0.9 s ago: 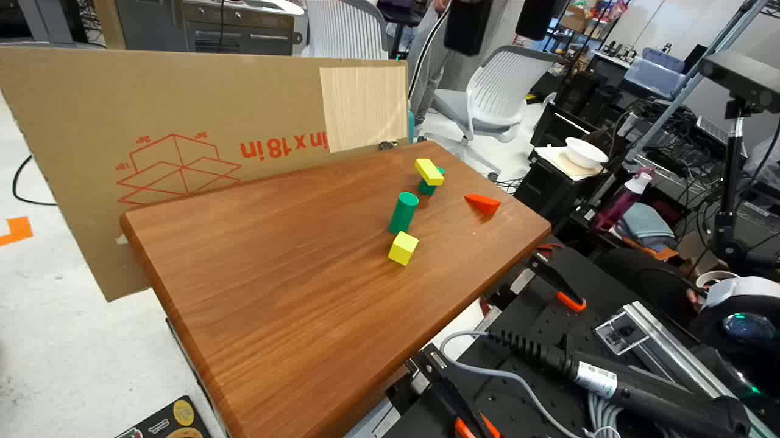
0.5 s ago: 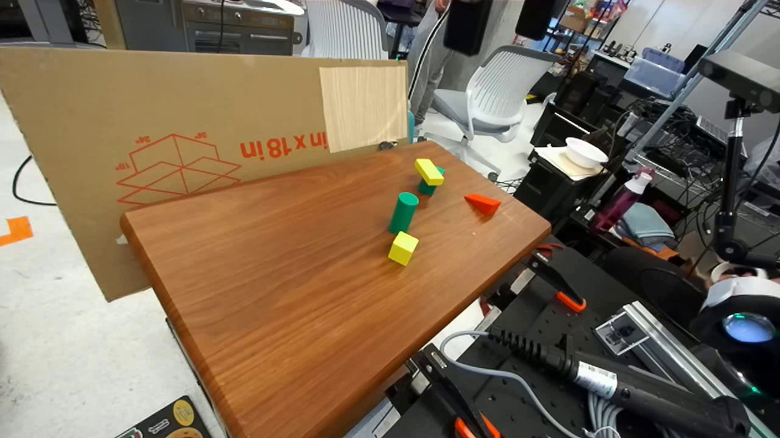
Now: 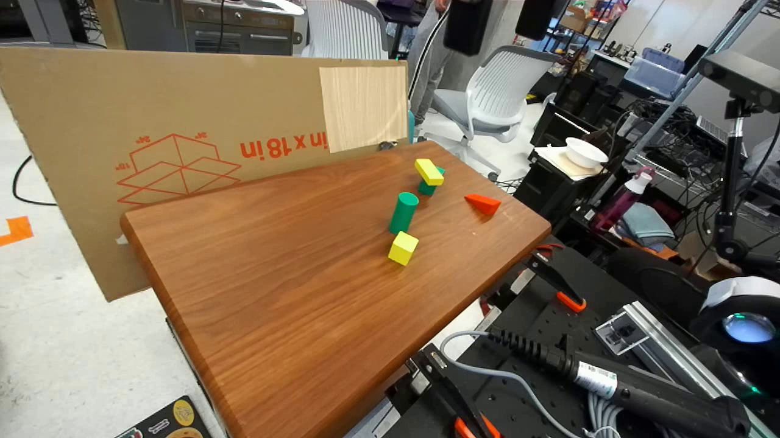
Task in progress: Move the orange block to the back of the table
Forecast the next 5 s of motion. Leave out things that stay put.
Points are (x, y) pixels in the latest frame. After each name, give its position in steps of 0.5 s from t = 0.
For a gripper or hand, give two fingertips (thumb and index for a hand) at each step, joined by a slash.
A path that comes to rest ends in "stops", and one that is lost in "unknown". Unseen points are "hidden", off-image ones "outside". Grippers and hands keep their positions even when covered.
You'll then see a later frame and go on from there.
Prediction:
human hand: outside outside outside outside (750, 194)/(739, 190) (753, 188)/(739, 183) (756, 182)/(739, 175) (755, 177)/(732, 172) (738, 181)/(702, 186) (722, 185)/(695, 192) (739, 198)/(713, 198)
gripper: (528, 33)/(464, 48) (524, 56)/(459, 71) (488, 182)/(428, 192) (491, 232)/(437, 235) (505, 223)/(453, 222) (512, 225)/(463, 224) (504, 205)/(457, 205) (523, 206)/(477, 213) (534, 193)/(492, 205) (507, 186)/(469, 199) (501, 203)/(464, 217)

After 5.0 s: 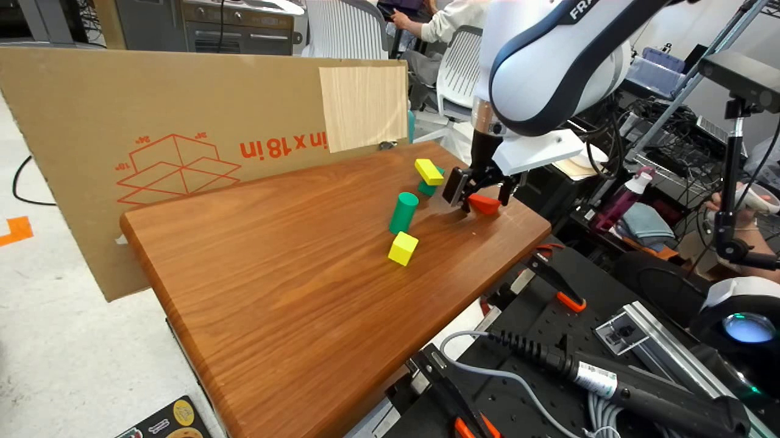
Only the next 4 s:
orange triangular block: (484, 204) (478, 189) (472, 174) (456, 164) (420, 163) (392, 178) (382, 189) stops
human hand: (739, 198)/(713, 198) (751, 186)/(730, 189) (763, 175)/(748, 180) (760, 173)/(742, 180) (724, 193)/(691, 200) (693, 208)/(653, 212) (722, 180)/(688, 190) outside (771, 174)/(765, 192)
gripper: (501, 203)/(464, 217) (501, 212)/(478, 218) (491, 195)/(476, 200) (463, 164)/(447, 170) (424, 143)/(408, 151) (399, 190)/(383, 200) (392, 191)/(373, 205) (384, 145)/(346, 165) (411, 136)/(368, 145)

